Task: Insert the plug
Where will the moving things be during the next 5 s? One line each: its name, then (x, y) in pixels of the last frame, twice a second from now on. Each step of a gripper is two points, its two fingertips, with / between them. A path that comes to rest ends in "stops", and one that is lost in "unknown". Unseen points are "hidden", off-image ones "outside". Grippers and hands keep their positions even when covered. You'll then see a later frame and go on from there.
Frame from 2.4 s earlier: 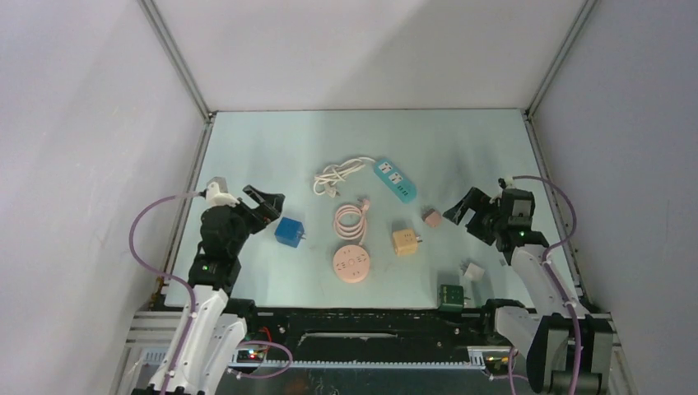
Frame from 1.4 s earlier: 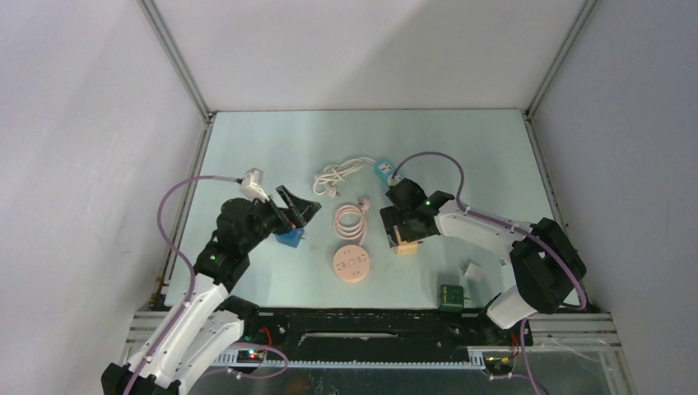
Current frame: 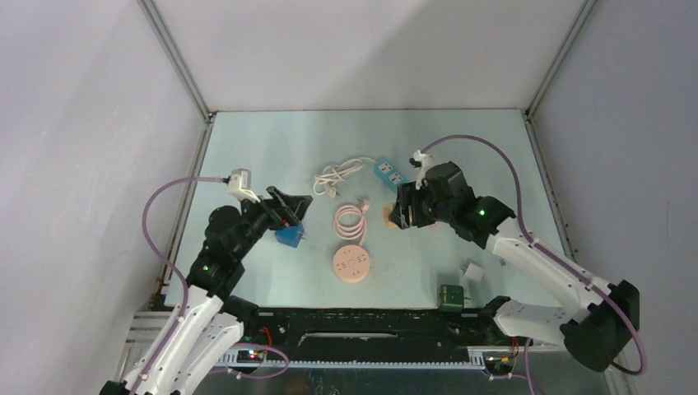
yellow cube plug: (396, 215) (389, 214) (384, 214) (383, 216) (385, 221) (387, 222) (363, 222) (359, 231) (360, 243) (362, 255) (360, 258)
robot's left gripper: (288, 199)/(310, 196) (322, 212)/(337, 205) (340, 209)/(355, 221) (363, 211)/(372, 247) (380, 202)/(385, 237) (387, 213)/(389, 236) (357, 211)/(360, 233) (349, 232)/(341, 253) (361, 239)/(346, 253) (369, 245)/(351, 256) (366, 252)/(348, 262)
robot's right gripper: (392, 216)/(410, 212) (385, 215)/(403, 212) (381, 214)/(398, 211) (380, 219)/(395, 215) (379, 224)/(394, 220) (382, 225)/(398, 222) (402, 219)/(427, 216) (398, 234)/(422, 233) (408, 234)/(431, 235) stops

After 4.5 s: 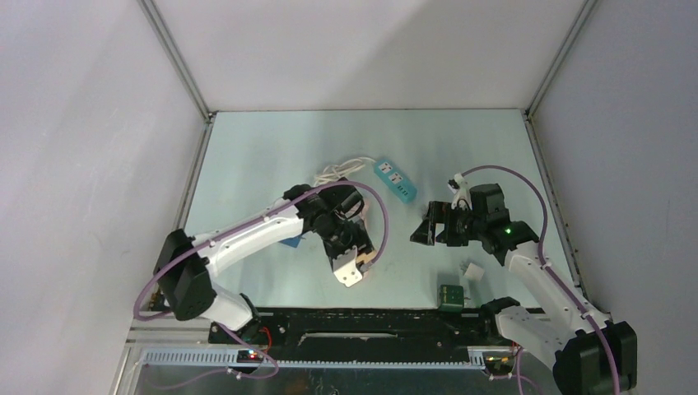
robot's right gripper: (412, 237)/(435, 238) (411, 238)/(434, 238) (411, 237)/(434, 238) (412, 238)/(434, 238) (412, 238)/(435, 239) (414, 237)/(436, 238) (414, 236)/(437, 238) (413, 237)/(435, 240) (406, 248)/(427, 251) (386, 255)/(403, 256) (367, 254)/(379, 259)

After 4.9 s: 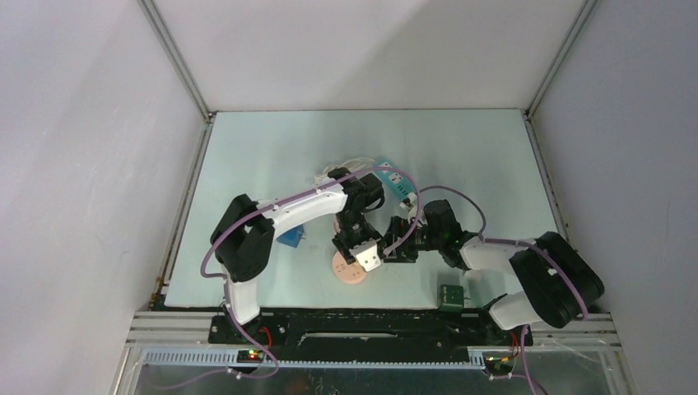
round pink power strip: (350, 265) (346, 262) (342, 260) (342, 259) (341, 257) (339, 252) (339, 247) (339, 245) (338, 245) (338, 244) (338, 238)
robot's left gripper: (368, 252)/(351, 261) (365, 249)/(348, 259) (361, 246)/(344, 256) (360, 247)/(343, 257) (358, 244)/(342, 255) (360, 234)/(336, 253) (363, 220)/(342, 244) (339, 187)/(339, 221) (328, 202)/(345, 208) (336, 218)/(346, 221) (340, 217)/(346, 218)
robot's right gripper: (369, 254)/(382, 258) (362, 253)/(374, 259) (355, 251)/(366, 258) (354, 249)/(366, 256) (351, 247)/(360, 253) (350, 242)/(356, 247) (348, 236)/(354, 241) (347, 234)/(354, 239) stops

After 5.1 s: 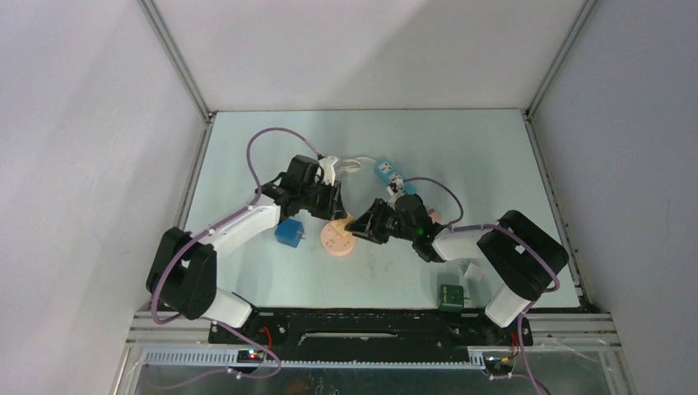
blue cube plug: (289, 232) (289, 232) (289, 232) (289, 232) (289, 232) (289, 232) (290, 232) (291, 229) (304, 209) (321, 217) (337, 244)
robot's left gripper: (340, 215)/(346, 216) (339, 206)/(345, 207) (339, 202)/(343, 202) (339, 206)/(341, 206) (340, 206)/(342, 207) (301, 207)/(328, 211) (276, 233)/(303, 232) (281, 231)/(300, 232) (280, 207)/(299, 210) (310, 204)/(322, 225) (331, 233)/(329, 253)
robot's right gripper: (346, 228)/(352, 232) (346, 220)/(354, 224) (352, 224)/(363, 228) (347, 221)/(361, 226) (356, 230)/(365, 233) (357, 221)/(372, 224) (371, 227)/(391, 228) (373, 230)/(392, 230) (380, 219)/(398, 217) (373, 214)/(383, 203) (368, 239)/(369, 218)

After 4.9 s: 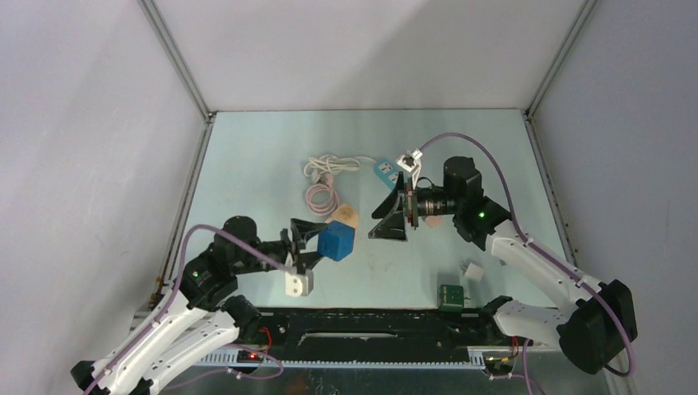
blue cube plug: (336, 241) (341, 259) (339, 271) (339, 273) (338, 272) (343, 249) (335, 233) (327, 237) (331, 234) stops
robot's left gripper: (329, 228)/(328, 250) (338, 247)/(330, 263) (338, 260)/(329, 274) (338, 262)/(328, 276) (337, 260)/(327, 274) (326, 224)/(326, 255) (260, 193)/(294, 205) (239, 216)/(271, 208) (234, 217)/(265, 207) stops
robot's right gripper: (368, 234)/(371, 216) (369, 272)/(361, 233) (362, 284)/(348, 247) (345, 282)/(332, 251) (343, 281)/(333, 258) (348, 262)/(341, 239) (344, 240)/(338, 218) (334, 243)/(322, 225) (339, 233)/(326, 218) (344, 237)/(329, 222) (343, 237)/(329, 223)

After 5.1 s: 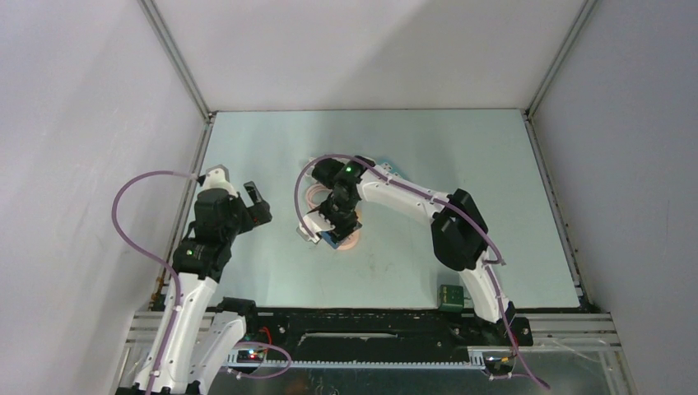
robot's left gripper: (235, 215)/(265, 204) (236, 217)/(266, 206) (235, 217)/(265, 207) (234, 217)/(264, 207) (232, 217)/(263, 206) (232, 217)/(262, 206) (231, 217)/(262, 206) (232, 217)/(262, 206) (244, 216)/(274, 207) (322, 225)/(347, 234) (394, 253)/(413, 279)
robot's right gripper: (343, 237)/(329, 223) (342, 237)/(328, 223) (340, 239)/(327, 226) (340, 240)/(328, 226) (340, 241)/(328, 226) (344, 247)/(326, 224) (337, 237)/(320, 207) (357, 192)/(371, 157) (421, 174)/(454, 168) (448, 207)/(475, 216) (456, 207)/(482, 218)

